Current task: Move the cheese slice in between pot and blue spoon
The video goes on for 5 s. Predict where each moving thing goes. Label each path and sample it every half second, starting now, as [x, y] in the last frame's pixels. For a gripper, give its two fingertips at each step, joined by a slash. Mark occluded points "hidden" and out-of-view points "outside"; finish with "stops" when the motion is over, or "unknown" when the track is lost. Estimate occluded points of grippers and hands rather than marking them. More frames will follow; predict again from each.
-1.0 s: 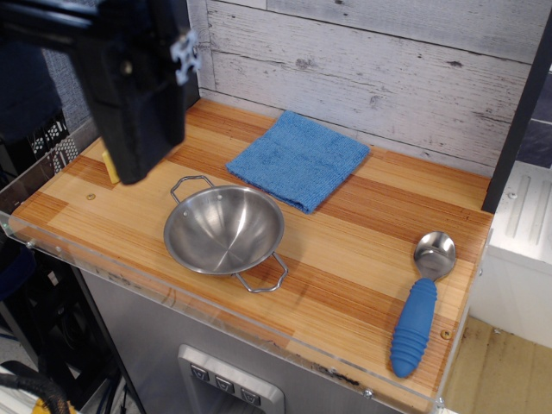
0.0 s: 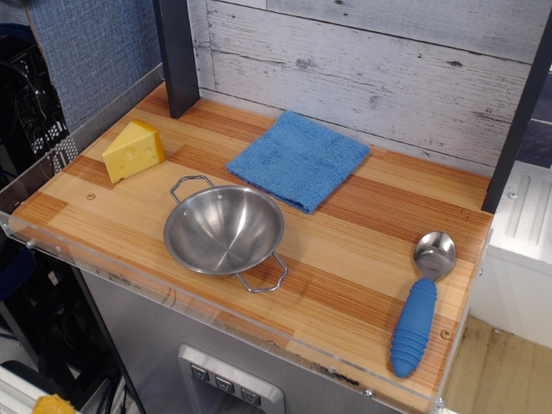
yellow cheese wedge: [134, 152] [134, 152] [134, 152] [133, 152] [130, 150] [111, 140] [91, 129] [170, 86] [322, 155] [350, 208] [323, 224]
black robot gripper: outside outside [9, 97]/[65, 99] [92, 127]/[145, 132] [98, 154]/[150, 158] [82, 143]/[132, 144] [66, 132]/[113, 129] [141, 84]/[194, 86] [285, 148]/[348, 161] [314, 210]/[376, 215] [293, 224]/[348, 231]

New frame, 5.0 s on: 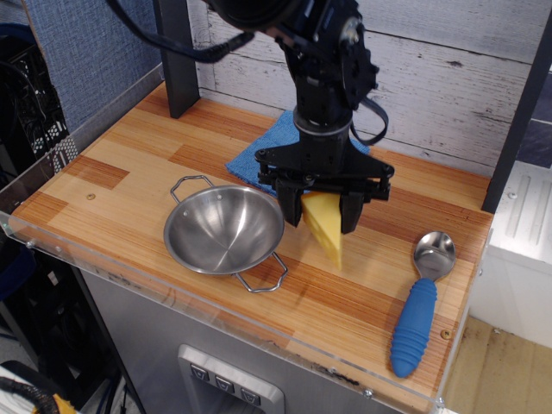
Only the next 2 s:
yellow cheese wedge: [323, 224] [339, 237] [338, 242] stops
black robot gripper: [293, 224]/[348, 231] [312, 231]/[359, 246] [296, 225]/[354, 243] [260, 140]/[332, 149] [181, 72]/[262, 91]

